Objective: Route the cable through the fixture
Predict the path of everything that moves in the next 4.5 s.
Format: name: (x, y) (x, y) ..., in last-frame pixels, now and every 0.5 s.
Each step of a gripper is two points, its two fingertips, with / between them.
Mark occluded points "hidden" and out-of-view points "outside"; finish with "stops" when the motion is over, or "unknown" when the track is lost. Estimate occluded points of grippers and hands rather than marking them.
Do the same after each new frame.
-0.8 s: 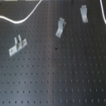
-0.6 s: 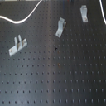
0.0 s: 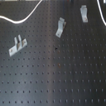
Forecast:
white cable: (33, 11) (35, 9) (37, 6) (38, 5) (38, 5) (38, 5) (38, 4) stops
robot gripper: outside outside (82, 8)/(82, 6) (81, 6)/(81, 4) (79, 6)/(79, 4) (79, 8)/(79, 6) (78, 9)/(78, 7) (78, 10)/(78, 7) (78, 10)/(78, 8) (77, 12)/(77, 9)

